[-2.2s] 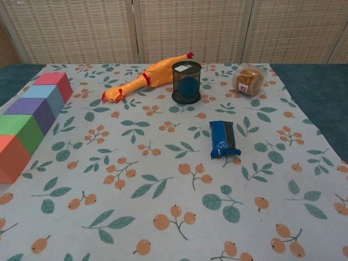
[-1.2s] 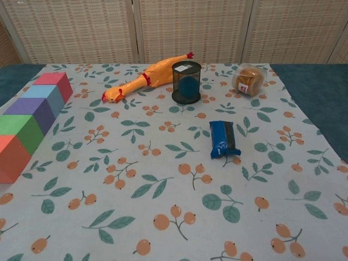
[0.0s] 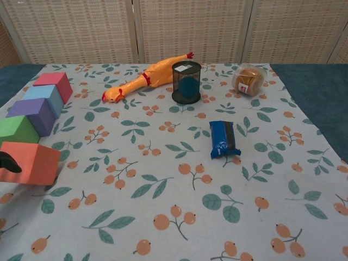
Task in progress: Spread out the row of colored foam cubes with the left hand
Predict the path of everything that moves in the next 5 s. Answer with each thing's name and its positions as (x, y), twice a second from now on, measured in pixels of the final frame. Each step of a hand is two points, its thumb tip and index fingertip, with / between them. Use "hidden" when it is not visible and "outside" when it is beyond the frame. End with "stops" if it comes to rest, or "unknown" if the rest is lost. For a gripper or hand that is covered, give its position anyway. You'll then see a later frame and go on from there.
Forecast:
orange foam cube: (28, 163) (36, 158) (36, 158) (36, 158) (38, 157) (91, 143) (123, 151) (126, 152) stops
green foam cube: (12, 136) (10, 137) (8, 138) (8, 138) (8, 138) (8, 138) (8, 138) (11, 138) (12, 138) (4, 142) (0, 146)
left robot hand: (0, 198)/(21, 171) (0, 182)/(23, 128) (2, 185)/(42, 133) (18, 178)/(52, 130) (29, 170)/(59, 126) (83, 156)/(108, 109) (102, 158)/(128, 111) (63, 155)/(88, 108) (31, 156)/(55, 111) outside outside

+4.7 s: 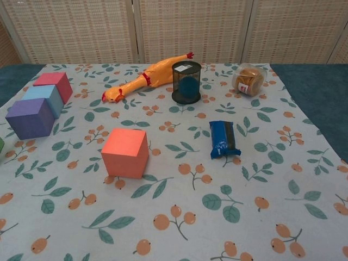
purple foam cube: (31, 118) (31, 118) (31, 118) (31, 118) (35, 117) (56, 117) (78, 123) (88, 128) (88, 128) (88, 128) (86, 125)
left robot hand: outside outside (0, 109)/(12, 69) (0, 122)/(10, 81) (11, 131)/(23, 89) (39, 136)/(56, 90) (63, 139)/(85, 88) (60, 122)/(77, 71) (66, 97)/(74, 55) (81, 109)/(91, 69) (78, 105)/(85, 69)

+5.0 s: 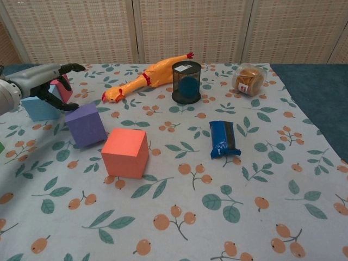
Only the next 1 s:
light blue foam cube: (42, 102) (42, 102) (27, 103)
left robot hand: (78, 105)/(85, 69) (71, 106)/(79, 70) (43, 106)/(51, 69)

